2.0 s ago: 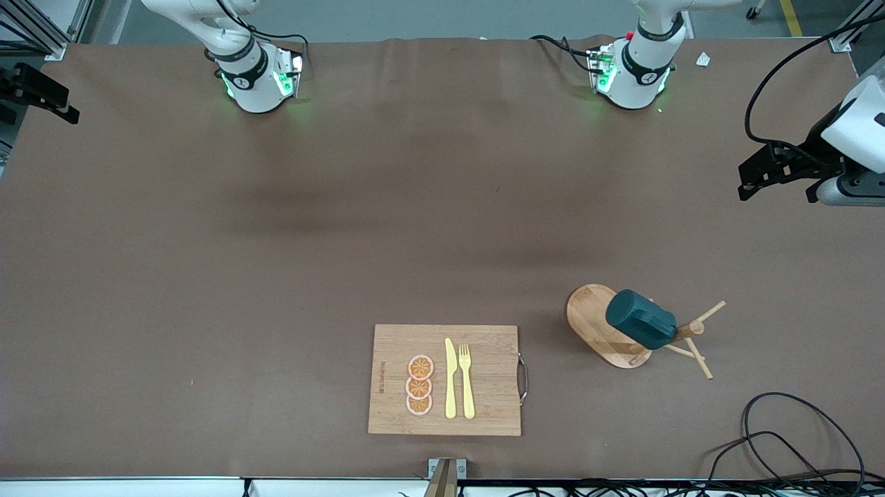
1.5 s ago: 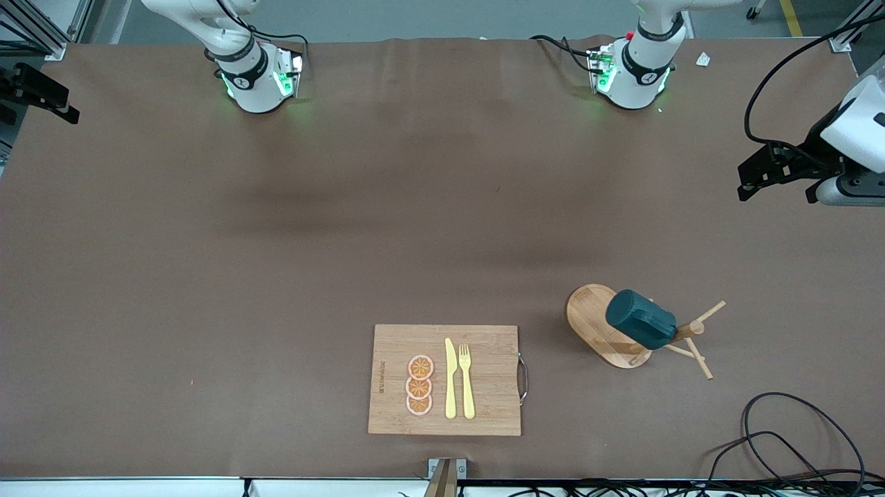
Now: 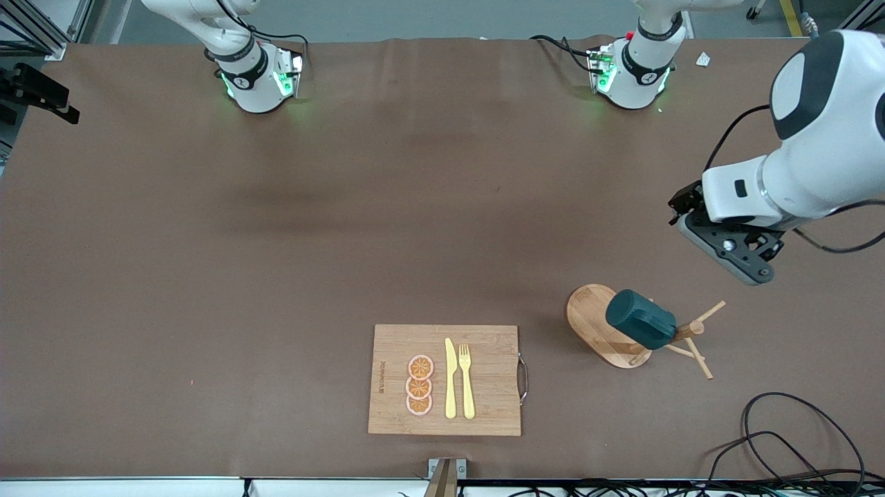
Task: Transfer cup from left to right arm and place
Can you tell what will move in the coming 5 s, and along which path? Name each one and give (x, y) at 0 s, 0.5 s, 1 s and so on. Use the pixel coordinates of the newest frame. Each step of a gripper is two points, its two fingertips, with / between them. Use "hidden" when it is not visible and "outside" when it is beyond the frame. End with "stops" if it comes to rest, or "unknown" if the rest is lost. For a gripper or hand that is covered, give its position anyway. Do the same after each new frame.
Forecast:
dark teal cup: (640, 319) (640, 319) (640, 319) (640, 319) (640, 319) (639, 320) (639, 320) (635, 318) (628, 314) (618, 307) (585, 292)
robot's left gripper: (675, 222)/(719, 257) (677, 254)/(697, 302) (679, 281)/(681, 329) (676, 299)/(674, 345) (667, 305)/(666, 349) (657, 305)/(655, 349) (652, 305)/(650, 349) (651, 309)/(648, 347) (641, 308)/(636, 346) (637, 297)/(631, 336) (606, 281)/(601, 321)

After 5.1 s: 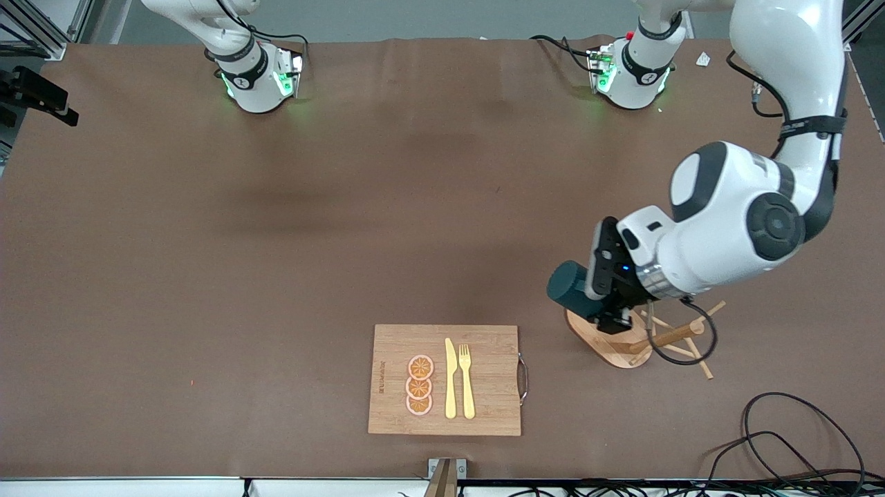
dark teal cup: (579, 290) (514, 267) (460, 244) (445, 255) (436, 264) (436, 260) (434, 249) (432, 238) (429, 231) stops
robot's left gripper: (598, 278)/(592, 318) (540, 255)/(528, 291) (477, 230)/(459, 259) (460, 248)/(436, 269) (449, 257)/(420, 272) (454, 249)/(424, 265) (450, 229)/(422, 243) (448, 225)/(420, 238) (443, 221)/(416, 233) (438, 217)/(407, 229) (426, 211)/(396, 223)
robot's right gripper: (17, 121)/(75, 121) (17, 122)/(76, 122) (19, 123)/(77, 122) (19, 123)/(77, 122) (21, 125)/(78, 124) (22, 126)/(79, 126) (21, 126)/(78, 126) (20, 126)/(78, 126) (21, 127)/(78, 126) (28, 136)/(83, 135) (33, 150)/(87, 151)

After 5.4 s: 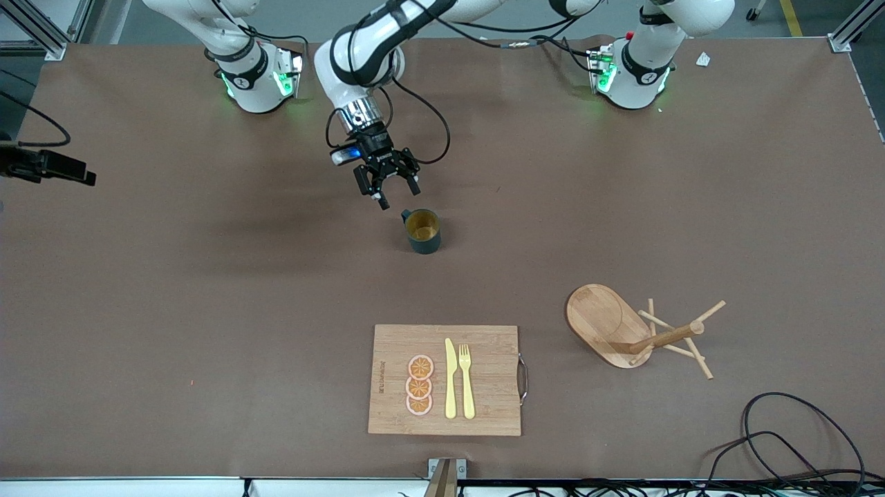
dark teal cup: (422, 231) (422, 231) (422, 231) (422, 231) (422, 231) (422, 231) (422, 231) (419, 233) (374, 241) (277, 251) (226, 254)
robot's left gripper: (417, 195)/(389, 209) (448, 208)/(436, 235) (528, 236)/(546, 273) (626, 253)/(672, 292) (702, 258)/(762, 285) (755, 231)/(816, 240) (744, 213)/(804, 220) (736, 209)/(795, 214) (742, 211)/(803, 215) stops
robot's right gripper: (42, 177)/(93, 180) (96, 198)/(142, 205) (199, 211)/(238, 227) (298, 216)/(335, 228) (363, 225)/(400, 229) (383, 223)/(420, 223) (388, 232)/(420, 231) (403, 235)/(408, 234) (367, 245)/(369, 244) (257, 262)/(258, 261) (194, 266)/(196, 265)

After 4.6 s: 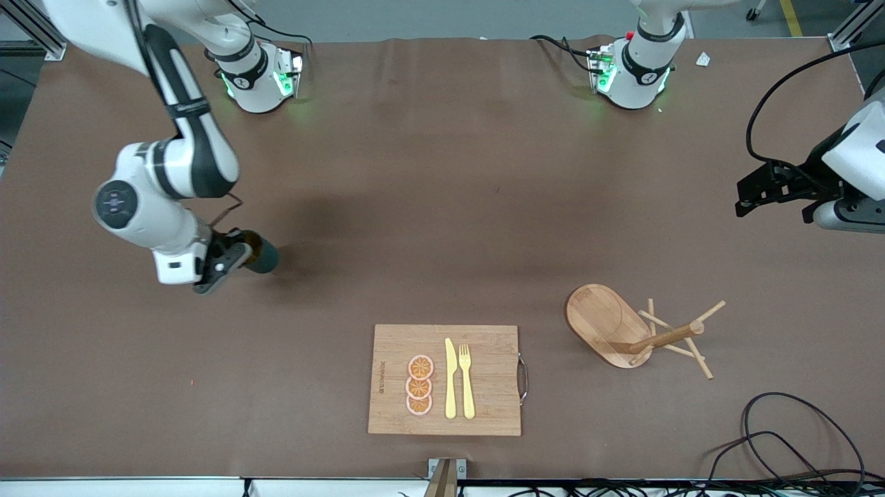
dark teal cup: (253, 253) (219, 254) (210, 253) (202, 254) stops
robot's left gripper: (740, 212)/(802, 217) (743, 213)/(804, 217) (747, 216)/(808, 221) (756, 220)/(816, 219) (755, 219)/(815, 219) (747, 205)/(807, 206) (745, 204)/(805, 206) (743, 204)/(803, 206) (741, 203)/(802, 206) (747, 205)/(808, 207) (751, 213)/(813, 215)
robot's right gripper: (236, 264)/(237, 263) (197, 266)/(198, 265) (189, 265)/(190, 264) (186, 265)/(187, 263) (181, 266)/(188, 258) (168, 266)/(194, 239) (132, 242)/(170, 223) (88, 207)/(135, 200) (53, 184)/(103, 182) (14, 174)/(72, 173) (15, 167)/(73, 166)

